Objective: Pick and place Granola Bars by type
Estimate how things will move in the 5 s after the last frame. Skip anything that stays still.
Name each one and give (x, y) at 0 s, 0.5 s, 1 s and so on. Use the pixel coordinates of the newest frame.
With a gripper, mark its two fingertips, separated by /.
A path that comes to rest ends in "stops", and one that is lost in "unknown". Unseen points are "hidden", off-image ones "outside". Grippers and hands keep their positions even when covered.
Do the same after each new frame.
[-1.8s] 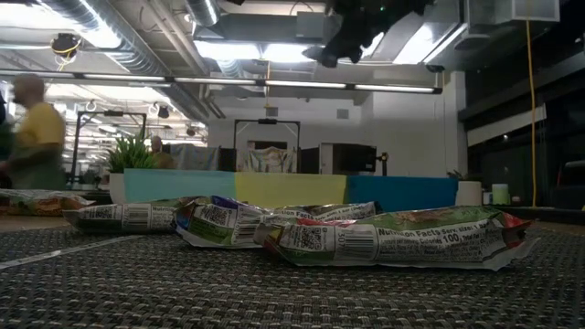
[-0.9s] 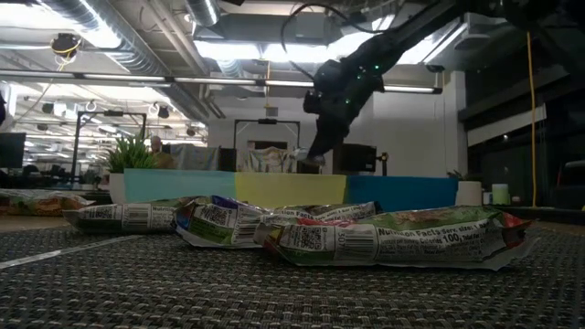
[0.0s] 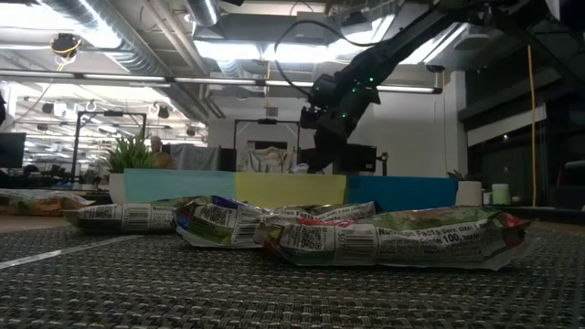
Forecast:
robot's left gripper: (242, 4)/outside (242, 4)/outside (241, 4)/outside (241, 4)/outside (232, 15)/(234, 9) (228, 20)/(229, 14) (228, 20)/(229, 14) (229, 19)/(229, 13) (230, 15)/(228, 5) stops
robot's right gripper: (308, 173)/(308, 174) (309, 174)/(310, 175) (311, 175)/(312, 176) (308, 173)/(310, 175) (304, 172)/(305, 175) (316, 133)/(314, 138) (326, 56)/(322, 64) (344, 5)/(336, 17) outside outside (329, 74)/(314, 85)

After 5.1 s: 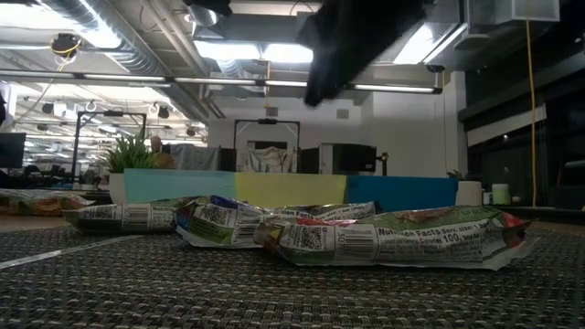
green and purple granola bar: (276, 223) (276, 223) (276, 223) (276, 223) (276, 223) (276, 223) (276, 214) (275, 188) hidden hidden hidden
green and red granola bar: (398, 239) (398, 239) (398, 239) (398, 239) (393, 237) (374, 230) (377, 233) (388, 238) stops
robot's right gripper: (329, 101)/(314, 109) (319, 160)/(297, 164) (308, 198)/(287, 194) (298, 202)/(279, 197) (294, 223)/(277, 214) (289, 251)/(274, 235) (282, 247)/(275, 239) (276, 191)/(272, 190) (311, 182)/(305, 180) (346, 24)/(344, 30) (339, 20)/(340, 25)

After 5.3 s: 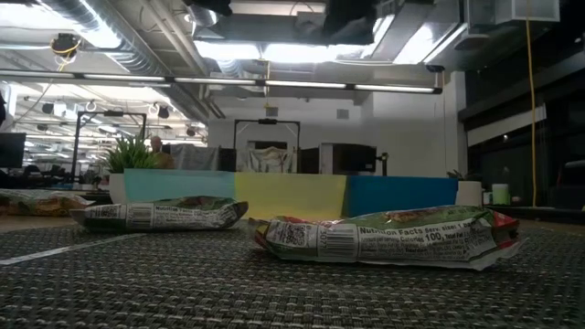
green and purple granola bar: (331, 34) (314, 50) (301, 74) (291, 113) (281, 152) hidden hidden hidden hidden hidden hidden
robot's right gripper: (323, 39)/(325, 44) (312, 52)/(316, 56) (285, 97)/(289, 99) (281, 152)/(284, 153) (274, 167)/(277, 168) (273, 166)/(276, 168) (273, 167)/(277, 168) (280, 169)/(287, 172) (320, 169)/(324, 173) (341, 71)/(341, 81) outside/(402, 14)

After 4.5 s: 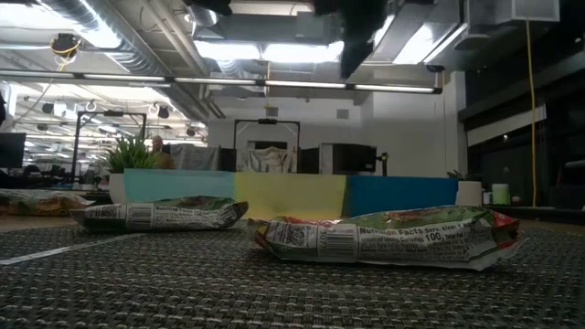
green and red granola bar: (388, 239) (388, 239) (388, 239) (388, 239) (388, 239) (388, 239) (388, 239) (386, 239) (376, 234) (355, 177) (353, 18)
robot's right gripper: (346, 65)/(346, 76) outside/(406, 12) outside (426, 79)/(378, 91) (442, 69)/(377, 98) (437, 170)/(370, 171) (452, 212)/(383, 205) (445, 247)/(384, 232) (421, 241)/(385, 232) (369, 170)/(365, 171) (374, 14)/(372, 16)

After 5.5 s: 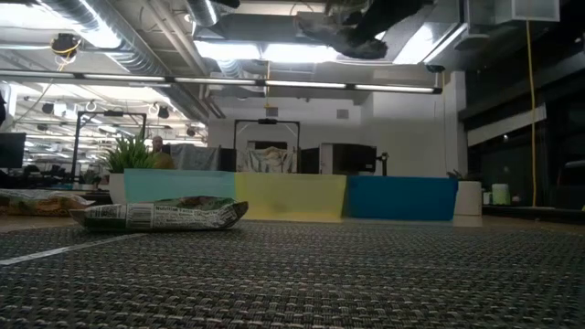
green and red granola bar: (343, 39) (365, 99) (374, 127) (378, 160) (381, 179) hidden hidden hidden hidden hidden hidden
robot's left gripper: (238, 5)/outside (242, 0)/outside (242, 0)/outside (242, 0)/outside (242, 0)/outside (242, 1)/outside (242, 0)/outside (242, 0)/outside outside (236, 15)/(238, 12) (193, 53)/(193, 49)
robot's right gripper: (349, 45)/(348, 46) (368, 101)/(368, 101) (379, 115)/(380, 115) (384, 164)/(385, 164) (382, 182)/(383, 182) (383, 193)/(383, 193) (387, 191)/(388, 193) (372, 149)/(369, 152) (359, 99)/(355, 103) (401, 68)/(397, 75) (400, 22)/(391, 32)

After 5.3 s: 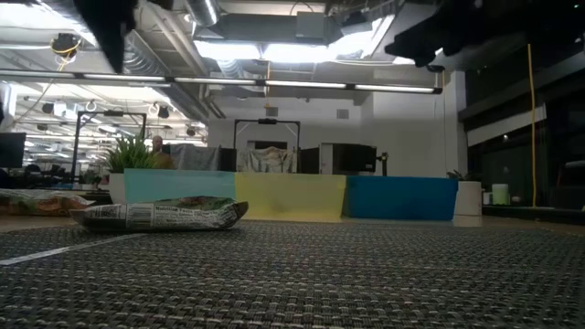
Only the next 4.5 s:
red-trimmed granola bar: hidden hidden hidden hidden hidden (2, 95) (95, 68) (189, 42) (251, 21) (255, 21)
robot's left gripper: (117, 74)/(115, 71) outside outside outside outside outside (149, 70)/(149, 70) (219, 49)/(220, 50) (258, 22)/(258, 22) (261, 20)/(262, 21)
robot's right gripper: (392, 41)/(383, 50) (390, 49)/(380, 57) (386, 31)/(376, 39) (385, 27)/(374, 34) (386, 29)/(375, 35) (386, 31)/(375, 38) (375, 18)/(366, 28) outside outside/(295, 3) outside

